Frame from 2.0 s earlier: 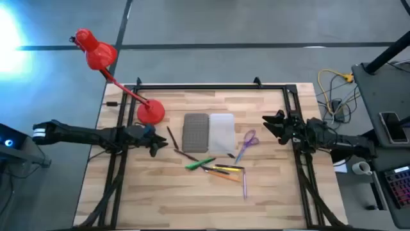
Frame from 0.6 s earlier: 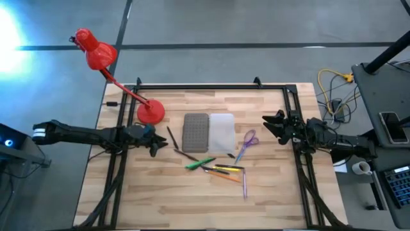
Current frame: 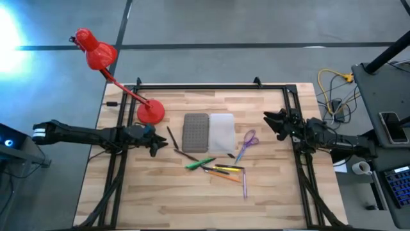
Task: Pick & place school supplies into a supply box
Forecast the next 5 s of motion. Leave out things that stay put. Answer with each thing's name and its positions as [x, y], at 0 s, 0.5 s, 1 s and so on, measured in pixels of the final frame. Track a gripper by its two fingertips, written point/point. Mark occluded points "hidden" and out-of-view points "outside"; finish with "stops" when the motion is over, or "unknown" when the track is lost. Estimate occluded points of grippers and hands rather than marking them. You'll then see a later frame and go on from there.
robot's left gripper: [166, 141]/[168, 144] [166, 141]/[168, 144] [170, 133]/[171, 132] [170, 120]/[171, 119] [185, 127]/[189, 131] [193, 127]/[196, 132] [200, 106]/[203, 110] [208, 131]/[210, 136] [213, 150]/[216, 155] [213, 153]/[215, 158] [212, 155]/[215, 160]
robot's right gripper: [264, 117]/[264, 113] [256, 118]/[256, 120] [251, 123]/[253, 127] [250, 129]/[256, 129] [245, 132]/[251, 128] [238, 132]/[244, 129] [239, 138]/[245, 135] [237, 113]/[243, 112] [228, 109]/[234, 108] [225, 118]/[231, 117] [222, 120]/[226, 120]

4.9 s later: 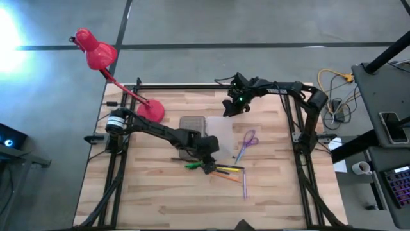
clear supply box with gray lid: [206, 137] [210, 129] [211, 124] [201, 129] stops
purple scissors: [247, 144] [247, 144] [247, 144] [247, 144] [247, 144] [247, 144] [247, 144] [254, 145] [264, 145] [270, 145] [270, 145]
black pen: [225, 151] [229, 146] [233, 142] [234, 141] [234, 141] [234, 141] [235, 141] [238, 137] [241, 133] [242, 132] hidden
black marker pen: [172, 137] [172, 137] [172, 138] [166, 140] [154, 144] stops
robot's left gripper: [212, 155]/[215, 160] [213, 147]/[216, 152] [212, 149]/[214, 154] [193, 156]/[196, 162] [188, 159]/[191, 165] [186, 159]/[190, 165] [185, 158]/[189, 164] [184, 159]/[188, 164] [183, 158]/[187, 163] [183, 158]/[187, 163] [180, 161]/[184, 166]
robot's right gripper: [222, 120]/[226, 120] [222, 119]/[225, 119] [220, 141]/[222, 138] [218, 140]/[219, 139] [240, 137]/[241, 135] [234, 140]/[240, 137] [234, 141]/[239, 138] [237, 139]/[237, 139] [240, 131]/[240, 130] [235, 131]/[235, 131] [226, 127]/[226, 126]

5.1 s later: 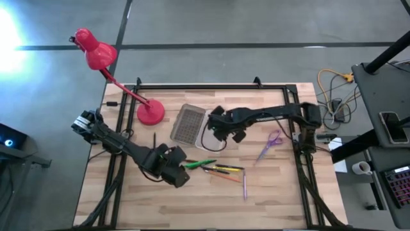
purple scissors: [270, 145] [270, 145] [270, 145] [270, 145] [270, 145] [270, 145] [270, 145] [260, 142] [245, 140] stops
robot's right gripper: [224, 126]/[224, 125] [214, 128]/[213, 128] [210, 129]/[207, 127] [224, 122]/[226, 115] [248, 138]/[251, 133] [270, 138]/[274, 137] [279, 138]/[281, 135] [269, 140]/[272, 137] [248, 127]/[251, 125] [240, 132]/[244, 128] [240, 133]/[243, 132]

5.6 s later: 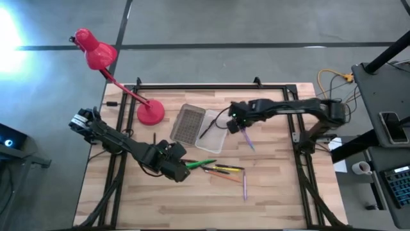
purple scissors: [244, 133] [217, 126] [216, 129] [216, 132] [215, 131] [214, 130] stops
robot's left gripper: [181, 156]/[185, 161] [181, 156]/[185, 161] [181, 158]/[185, 163] [181, 158]/[185, 163] [181, 158]/[185, 163] [178, 163]/[182, 167] stops
robot's right gripper: [240, 123]/[241, 123] [220, 111]/[222, 112] [215, 122]/[218, 123] [211, 117]/[213, 116] [221, 135]/[221, 134] [210, 143]/[210, 142] [202, 130]/[202, 129] [224, 146]/[223, 145] [245, 163]/[246, 160] [242, 176]/[249, 172] [244, 177]/[249, 175]

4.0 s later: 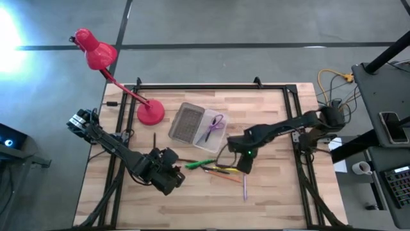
clear supply box with gray lid: [199, 128] [199, 128] [199, 128] [199, 128] [199, 128] [199, 128] [199, 128] [199, 128] [199, 128] [199, 128] [210, 127]
purple scissors: [211, 128] [211, 128] [211, 128] [211, 128] [211, 128] [211, 128] [211, 128] [211, 128] [211, 128] [211, 128] [222, 127]
black pen: [210, 130] [210, 130] [210, 130] [210, 130] [210, 130] [210, 130] [210, 130] [210, 130] [210, 130] [210, 130] [221, 128]
black marker pen: [154, 144] [154, 144] [154, 144] [154, 144] [154, 144] [154, 144] [154, 144] [154, 144] [154, 144] [154, 144] [165, 143]
light purple pen: [245, 184] [245, 184] [245, 184] [247, 185] [247, 181] [229, 150] [212, 130] [209, 133] [209, 133] [209, 133] [222, 131]
robot's left gripper: [176, 162]/[180, 166] [176, 162]/[180, 166] [176, 162]/[180, 167] [175, 162]/[179, 166] [174, 164]/[178, 169] [172, 164]/[176, 169] [170, 167]/[174, 172] [159, 158]/[164, 161] [149, 148]/[154, 149] [147, 146]/[153, 147] [153, 146]/[153, 147]
robot's right gripper: [245, 163]/[246, 160] [242, 176]/[249, 172] [244, 177]/[249, 175] [246, 184]/[250, 183] [248, 178]/[248, 178] [225, 137]/[225, 137] [213, 127]/[214, 127] [210, 127]/[214, 125] [225, 128]/[230, 125] stops

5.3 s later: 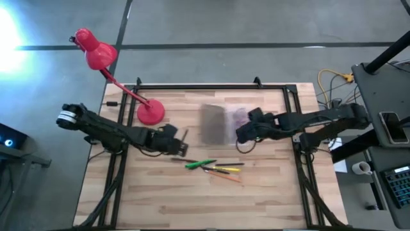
clear supply box with gray lid: [226, 125] [249, 124] [257, 124] [248, 127] [233, 131] [219, 133] [204, 135] stops
purple scissors: [238, 124] [259, 119] [267, 118] [258, 123] [244, 128] [229, 131] [215, 133] stops
black pen: [238, 125] [259, 121] [266, 120] [258, 126] [244, 131] [229, 134] [214, 137] stops
black marker pen: [182, 141] [200, 133] [200, 133] [192, 137] [189, 138] [189, 139] [188, 141] [200, 129] [211, 127] [209, 131] [207, 133]
light purple pen: [240, 127] hidden hidden [264, 128] [255, 131] [240, 135] [225, 139] stops
robot's left gripper: [182, 142]/[182, 143] [202, 132]/[202, 133] [197, 137]/[197, 137] [190, 140]/[191, 140] [189, 142]/[189, 142] [187, 144]/[188, 144] [188, 142]/[188, 142] [202, 124]/[203, 124] [214, 129]/[214, 129] [212, 131]/[214, 131] [198, 145]/[200, 147]
robot's right gripper: [242, 126]/[247, 123] [261, 127]/[266, 126] [250, 138]/[251, 137] [219, 136]/[220, 135] [223, 128]/[224, 128] [196, 132]/[197, 132] [237, 105]/[238, 105] [266, 113]/[267, 113] [255, 121]/[256, 121] [256, 121]/[256, 121] [245, 157]/[246, 156]

